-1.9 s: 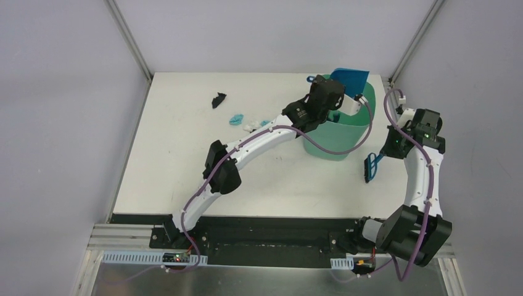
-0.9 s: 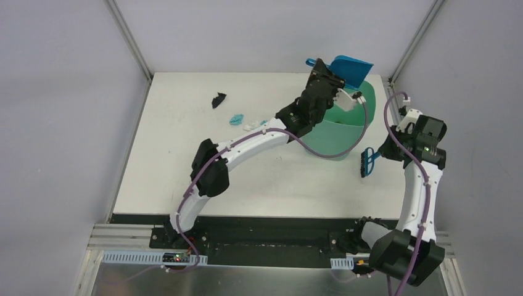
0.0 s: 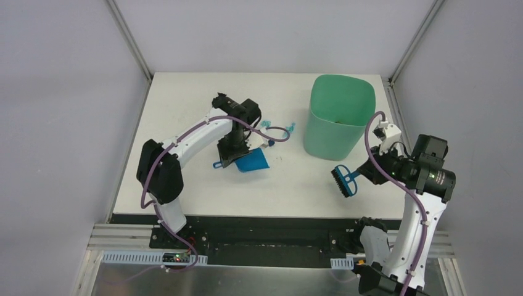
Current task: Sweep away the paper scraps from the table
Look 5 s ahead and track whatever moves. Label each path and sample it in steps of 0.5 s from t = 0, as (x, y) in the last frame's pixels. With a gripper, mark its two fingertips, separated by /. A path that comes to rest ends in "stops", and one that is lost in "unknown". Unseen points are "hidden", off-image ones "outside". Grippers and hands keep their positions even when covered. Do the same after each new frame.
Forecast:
green bin: (340, 117) (340, 117) (345, 109) (351, 100) stops
blue dustpan: (247, 161) (237, 171) (232, 172) (228, 173) (235, 172) (240, 173) (240, 175) (238, 174) (236, 175) (238, 173) (232, 171)
blue hand brush: (347, 179) (334, 161) (325, 141) (321, 121) (299, 120) (274, 135) (264, 141) (274, 132) (261, 148) (263, 139) (273, 122)
twisted light blue paper scrap: (288, 129) (288, 129) (288, 129) (288, 129) (287, 131) (273, 146) (261, 158) (260, 159) (246, 170) (246, 170) (242, 168)
robot's left gripper: (224, 162)/(225, 165) (215, 179)/(216, 181) (203, 175)/(205, 178) (204, 178)/(206, 181) (214, 178)/(216, 180) (219, 178)/(220, 181) (220, 179)/(221, 182) (215, 178)/(216, 181) (215, 179)/(216, 182) (217, 177)/(218, 180) (209, 177)/(211, 180)
robot's right gripper: (359, 169)/(360, 168) (346, 148)/(346, 148) (310, 120)/(310, 120) (321, 108)/(322, 108) (299, 107)/(299, 107) (272, 122)/(272, 122) (262, 132)/(262, 132) (279, 119)/(279, 119) (260, 134)/(260, 134) (269, 125)/(270, 125) (275, 99)/(275, 99)

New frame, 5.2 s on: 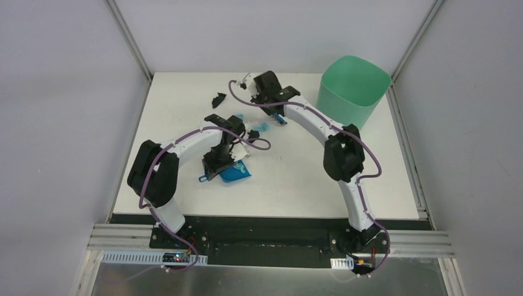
blue dustpan: (230, 171) (230, 169) (230, 169) (228, 165) (231, 157) (241, 150) (248, 148) (236, 156) (211, 168) (203, 174) (205, 172)
blue hand brush: (277, 116) (261, 132) (250, 144) (249, 139) (261, 123) (279, 119) (306, 97) (327, 76) (281, 108) (238, 127) (228, 130)
small light blue paper scrap: (264, 127) (254, 145) (247, 160) (246, 162) (250, 156) (253, 149) (254, 148) (242, 157) (220, 168) (214, 172) (215, 169)
twisted light blue paper scrap: (240, 168) (240, 166) (240, 166) (238, 162) (240, 154) (244, 150) (246, 151) (234, 160) (209, 171) (202, 177) (204, 174)
white paper scrap: (252, 127) hidden hidden hidden hidden (235, 137) hidden (236, 141) (226, 141) (220, 142) (217, 143)
crumpled black paper scrap: (253, 135) hidden hidden hidden hidden (240, 142) (241, 143) hidden hidden hidden hidden
robot's left gripper: (207, 176)/(209, 178) (205, 177)/(207, 180) (207, 175)/(209, 177) (204, 170)/(206, 173) (209, 169)/(211, 171) (226, 161)/(227, 164) (234, 161)/(236, 163) (215, 164)/(217, 166) (185, 184)/(188, 186) stops
robot's right gripper: (270, 106)/(270, 106) (256, 115)/(256, 115) (247, 133)/(247, 133) (251, 122)/(252, 122) (272, 104)/(272, 104) (288, 106)/(288, 106) (314, 82)/(315, 82) (344, 68)/(344, 67) (274, 99)/(274, 99) (235, 115)/(235, 115) (221, 128)/(221, 128)

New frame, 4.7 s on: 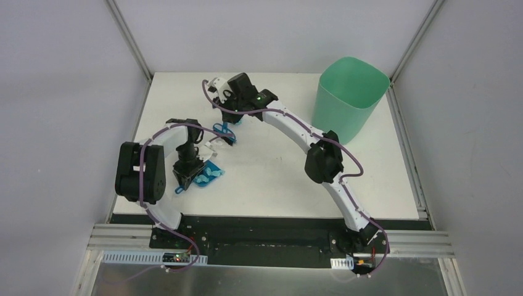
green bin: (350, 100) (350, 100) (350, 100) (350, 100) (350, 100) (341, 104) (325, 111) (317, 114) stops
blue dustpan: (203, 175) (206, 169) (208, 162) (214, 156) (224, 150) (228, 146) (229, 142) (241, 124) (266, 100) (292, 89) (320, 73)
blue hand brush: (225, 131) (231, 128) (238, 126) (278, 109) (336, 87) (337, 93) (312, 104) (324, 101) (405, 88) (396, 125) (386, 124)
small light blue paper scrap: (215, 173) (216, 166) (216, 160) (223, 155) (233, 148) (237, 144) (237, 140) (250, 123) (276, 99) (297, 91) hidden
twisted light blue paper scrap: (203, 177) (204, 171) (206, 165) (213, 160) (223, 153) (227, 148) (228, 145) (239, 127) (264, 103) (288, 93) hidden
white paper scrap: (218, 143) (216, 143) (215, 144) hidden hidden hidden hidden hidden hidden hidden (339, 66)
robot's left gripper: (182, 187)/(185, 189) (184, 183)/(186, 185) (187, 173)/(189, 176) (193, 160)/(196, 162) (205, 158)/(207, 161) (205, 159)/(207, 162) (206, 159)/(208, 162) (217, 133)/(219, 136) (245, 110)/(247, 113) (266, 95)/(268, 98) (292, 75)/(293, 79)
robot's right gripper: (225, 119)/(225, 119) (224, 134)/(224, 134) (235, 120)/(235, 119) (296, 73)/(297, 73) (369, 57)/(369, 57) (343, 89)/(344, 89) (312, 98)/(312, 98) (335, 81)/(336, 81) (415, 78)/(415, 78) (403, 114)/(404, 114) (397, 115)/(397, 115)

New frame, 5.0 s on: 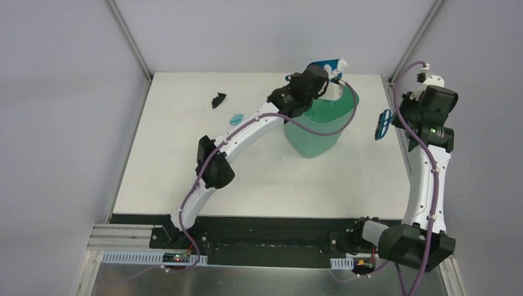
green bin: (320, 112) (320, 112) (320, 112) (320, 112) (320, 112) (320, 112) (324, 104) (328, 97) stops
blue dustpan: (322, 72) (330, 69) (294, 49) (234, 81) (220, 162) (213, 168) (206, 170) (199, 178) (195, 186) stops
blue hand brush: (386, 123) (384, 123) (372, 133) (345, 161) (318, 178) (297, 160) (289, 135) (268, 111) (243, 95) (232, 86) (230, 94)
robot's left gripper: (295, 73)/(296, 77) (306, 57)/(304, 60) (283, 34)/(282, 37) (206, 107)/(208, 110) (197, 175)/(200, 177) (194, 179)/(196, 181) (184, 180)/(186, 182) (177, 190)/(179, 193) (170, 198)/(172, 200) stops
robot's right gripper: (397, 115)/(397, 115) (396, 114)/(396, 114) (392, 117)/(392, 117) (355, 154)/(355, 154) (332, 169)/(332, 169) (294, 150)/(294, 150) (296, 120)/(296, 120) (255, 102)/(255, 102) (239, 88)/(239, 88) (230, 89)/(230, 89) (228, 95)/(228, 95)

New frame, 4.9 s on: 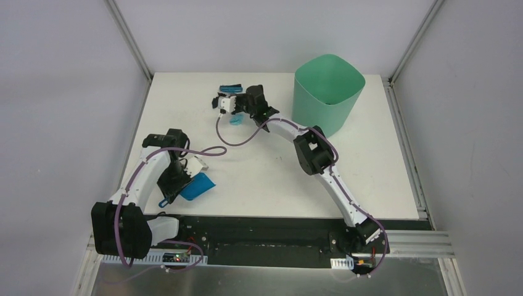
blue dustpan: (193, 187) (193, 187) (193, 186) (202, 182) (229, 179) (233, 175) (232, 174) (231, 173) (227, 171) (223, 174) (225, 176)
blue hand brush: (232, 91) (225, 105) (240, 124) (271, 135) (302, 130) (295, 148) (291, 149) (288, 150) (298, 143) (290, 135) (270, 139)
long black paper scrap: (218, 100) (220, 113) (236, 134) (257, 153) stops
light blue paper scrap: (236, 119) (236, 119) (247, 131) (268, 150) (268, 150) (268, 150) (268, 150) (268, 150) (268, 150) (268, 150) (265, 152)
robot's left gripper: (168, 199)/(170, 201) (168, 198)/(170, 201) (167, 195)/(169, 198) (175, 189)/(177, 192) (207, 184)/(208, 187) (210, 179)/(212, 184) (202, 179)/(207, 191) (203, 181)/(206, 189) (202, 183)/(203, 186) (193, 182)/(194, 185) (197, 180)/(198, 183)
robot's right gripper: (231, 95)/(231, 95) (225, 107)/(224, 107) (239, 122)/(239, 122) (266, 123)/(266, 122) (305, 119)/(306, 119) (296, 138)/(297, 138) (296, 136)/(296, 136) (295, 137)/(295, 137) (302, 133)/(302, 133) (292, 123)/(292, 123) (269, 127)/(269, 127)

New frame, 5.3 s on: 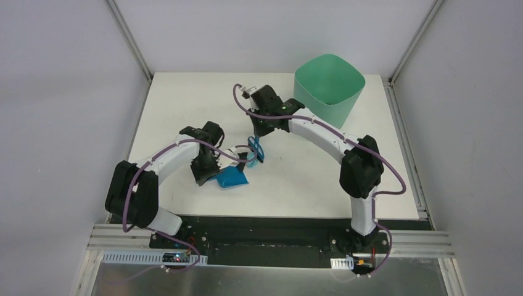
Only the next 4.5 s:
blue dustpan: (228, 177) (229, 175) (230, 174) (230, 176) (234, 172) (243, 159) (252, 128) (253, 109) (249, 113) (246, 115)
blue hand brush: (257, 146) (249, 150) (265, 139) (264, 146) (272, 145) (302, 125) (345, 92) (406, 63) (383, 82) (352, 91)
long black paper scrap: (242, 161) (234, 160) (231, 160) (230, 162) (234, 160) (243, 151) (249, 120) (247, 101) (242, 106) (240, 108)
light blue paper scrap: (252, 160) (242, 169) (239, 174) (239, 177) (243, 173) (252, 161) (259, 131) (257, 113) (251, 118) (248, 121)
robot's left gripper: (200, 180)/(201, 183) (201, 180)/(202, 183) (203, 180)/(204, 183) (201, 185)/(202, 188) (204, 183)/(205, 186) (216, 171)/(217, 174) (228, 138)/(230, 141) (226, 129)/(228, 132) (219, 133)/(222, 136) (219, 135)/(221, 138)
robot's right gripper: (256, 133)/(257, 133) (242, 141)/(242, 141) (264, 113)/(264, 113) (267, 131)/(267, 130) (255, 145)/(255, 145) (312, 114)/(312, 114) (353, 87)/(353, 87) (421, 48)/(421, 48) (397, 84)/(397, 84) (361, 80)/(361, 80)

